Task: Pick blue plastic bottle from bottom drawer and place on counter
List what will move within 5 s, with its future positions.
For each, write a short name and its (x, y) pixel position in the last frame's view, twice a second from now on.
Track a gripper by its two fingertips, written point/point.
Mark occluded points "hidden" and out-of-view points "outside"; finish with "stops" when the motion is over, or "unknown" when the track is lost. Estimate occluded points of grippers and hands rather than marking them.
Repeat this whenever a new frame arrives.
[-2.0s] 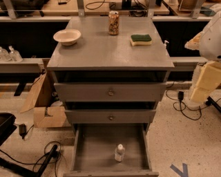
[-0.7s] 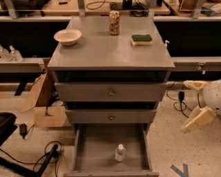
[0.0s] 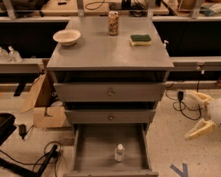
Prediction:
robot gripper: (186, 92)/(185, 138) (186, 92)/(184, 139) (174, 104)/(172, 146) (157, 118)/(155, 156) (145, 127)/(142, 162) (142, 128)/(138, 163) (134, 132)/(129, 165) (129, 134)/(124, 164) (126, 135)/(121, 163) (123, 138)/(118, 161) (119, 146)/(116, 159)

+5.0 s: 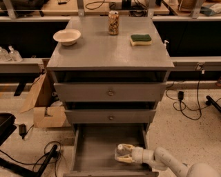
clear plastic bottle: (119, 153) (116, 155) (115, 156) (123, 146) (132, 130) (141, 112) (147, 103) (147, 85) (147, 68) (139, 42) (129, 32)
robot gripper: (119, 146)/(116, 159) (116, 147)/(113, 159) (116, 146)/(113, 159) (125, 134)/(121, 148) (133, 118)/(129, 132) (142, 99)/(137, 112) (148, 89)/(144, 102) (148, 71)/(144, 83) (148, 54)/(144, 65) (140, 28)/(136, 37) (130, 19)/(125, 26)

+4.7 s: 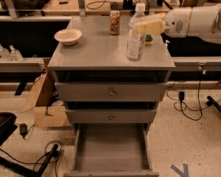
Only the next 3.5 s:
clear plastic bottle: (136, 34) (125, 31) (114, 28) (110, 36) stops
robot gripper: (137, 20)/(133, 28) (126, 18)/(122, 25) (115, 16)/(110, 23) (110, 26)/(105, 32) (109, 26)/(104, 32) stops

